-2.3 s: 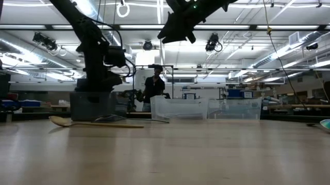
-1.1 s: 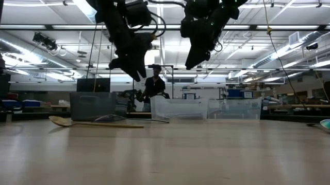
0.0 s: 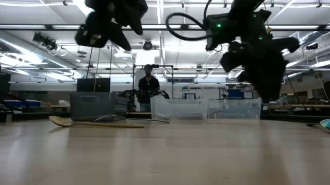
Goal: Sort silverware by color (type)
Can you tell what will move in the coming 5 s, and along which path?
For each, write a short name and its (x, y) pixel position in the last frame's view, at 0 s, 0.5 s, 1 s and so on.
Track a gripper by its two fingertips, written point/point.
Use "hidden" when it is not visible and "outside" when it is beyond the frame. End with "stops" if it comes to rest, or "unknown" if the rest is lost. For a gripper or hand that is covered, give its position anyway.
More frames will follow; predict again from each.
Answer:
iridescent metal spoon: (324, 124) (324, 124) (324, 124) (324, 124) (321, 125) (315, 121) (303, 109) (269, 99) (224, 83) (212, 75) (220, 85)
robot's left gripper: (128, 50)/(139, 35) (112, 27)/(125, 5) (87, 6)/outside (77, 10)/outside (77, 10)/outside (75, 14)/outside (99, 9)/outside (110, 4)/outside (134, 43)/(143, 35) (142, 64)/(151, 60) (145, 70)/(154, 66)
robot's right gripper: (274, 99)/(267, 103) (309, 93)/(296, 97) outside/(324, 111) outside/(318, 124) outside/(317, 131) outside (309, 118)/(308, 118) (267, 103)/(266, 103) (217, 87)/(216, 87) (205, 72)/(205, 72) (216, 87)/(216, 87)

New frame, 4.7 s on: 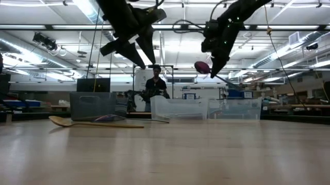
iridescent metal spoon: (214, 75) (223, 91) (228, 93) (233, 94) (235, 102) (235, 108) stops
clear plastic bin: (234, 109) (234, 109) (237, 109) (240, 109) stops
robot's left gripper: (145, 68)/(154, 63) (142, 72)/(150, 67) (139, 72)/(148, 68) (139, 73)/(148, 67) (139, 73)/(148, 67) (137, 73)/(146, 68) (129, 76)/(136, 71) (129, 80)/(135, 77) (132, 93)/(136, 88) (100, 103)/(99, 101) (82, 122)/(76, 124)
robot's right gripper: (211, 77)/(211, 77) (220, 93)/(220, 93) (225, 100)/(225, 100) (230, 98)/(230, 98) (232, 98)/(232, 98) (231, 98)/(233, 98) (229, 96)/(231, 96) (226, 84)/(228, 84) (221, 76)/(223, 77) (216, 75)/(218, 76) (211, 72)/(213, 74)

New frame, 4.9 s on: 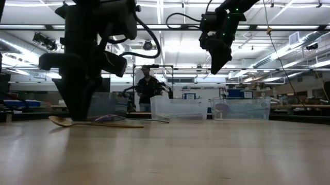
wooden spoon: (89, 123) (89, 123) (90, 123) (123, 84) (144, 45) (153, 16) (156, 3) (156, 1) stops
robot's left gripper: (82, 119)/(76, 121) (78, 131)/(75, 132) (79, 130)/(79, 130) (123, 88)/(123, 88) (144, 48)/(144, 48) (155, 14)/(155, 14) outside outside outside outside outside
robot's right gripper: (212, 73)/(214, 74) (209, 71)/(211, 72) (209, 70)/(211, 72) (196, 58)/(197, 62) (181, 21)/(181, 27) (174, 12)/(174, 17) outside/(166, 2) outside outside/(165, 2) outside/(156, 4) outside/(155, 2)

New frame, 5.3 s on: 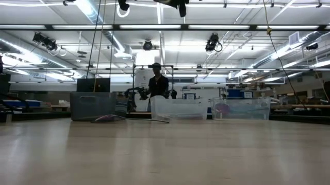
wooden spoon: hidden (165, 2) (171, 8) (180, 23) (185, 35) (182, 33) (174, 29) (169, 30) (159, 42) (139, 61) (119, 83)
robot's left gripper: outside outside outside outside (155, 19)/(158, 14) (166, 35)/(173, 25) (168, 39)/(172, 33) (170, 35)/(171, 34) (160, 46)/(160, 45) (128, 67)/(129, 66) (104, 90)/(105, 90)
robot's right gripper: outside/(154, 0) (159, 3)/(159, 5) (169, 10)/(169, 11) (186, 36)/(186, 37) (193, 48)/(192, 49) (191, 47)/(190, 48) (184, 43)/(183, 43) (177, 37)/(176, 36) (175, 33)/(171, 32) (179, 38)/(176, 36) (188, 39)/(186, 40)

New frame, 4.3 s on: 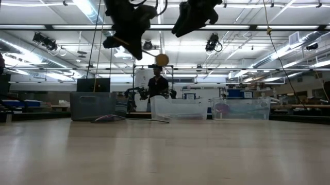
wooden spoon: (147, 52) (127, 74) (107, 95) hidden hidden hidden hidden hidden hidden hidden hidden
iridescent metal spoon: (127, 119) (127, 119) (127, 119) (127, 119) (127, 119) (127, 119) (127, 119) (127, 119) (127, 119) (130, 117) (139, 103)
robot's left gripper: (140, 59)/(141, 59) (112, 80)/(113, 80) (99, 99)/(100, 100) (100, 106)/(102, 106) (99, 99)/(106, 100) (102, 72)/(109, 69) (102, 53)/(109, 47) (112, 38)/(117, 30) (121, 25)/(125, 16) stops
robot's right gripper: (177, 36)/(173, 34) (185, 39)/(183, 39) (188, 40)/(186, 41) (187, 47)/(184, 51) (180, 45)/(178, 52) (159, 63)/(157, 68) (138, 87)/(138, 90) (130, 117)/(132, 116) (139, 122)/(140, 122) (144, 122)/(144, 122) (153, 108)/(153, 109)

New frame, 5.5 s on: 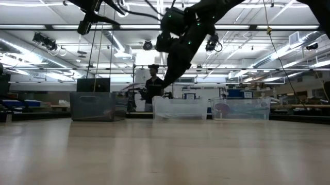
iridescent metal spoon: (150, 87) (170, 68) (182, 67) (191, 53) (200, 39) (212, 27) (218, 15) (218, 15) (221, 44) (230, 66) (240, 88)
robot's left gripper: (121, 25)/(125, 15) (121, 25)/(125, 15) (119, 26)/(124, 16) (119, 27)/(123, 17) (119, 27)/(123, 18) (119, 28)/(123, 19) (124, 18)/(127, 9) (125, 5)/outside (124, 12)/(128, 4) stops
robot's right gripper: (163, 87)/(163, 88) (177, 67)/(177, 68) (187, 70)/(187, 70) (193, 59)/(193, 60) (206, 41)/(206, 41) (217, 29)/(217, 30) (223, 18)/(224, 18) (224, 18)/(224, 19) (225, 43)/(225, 44) (237, 76)/(238, 76) (247, 90)/(247, 89)

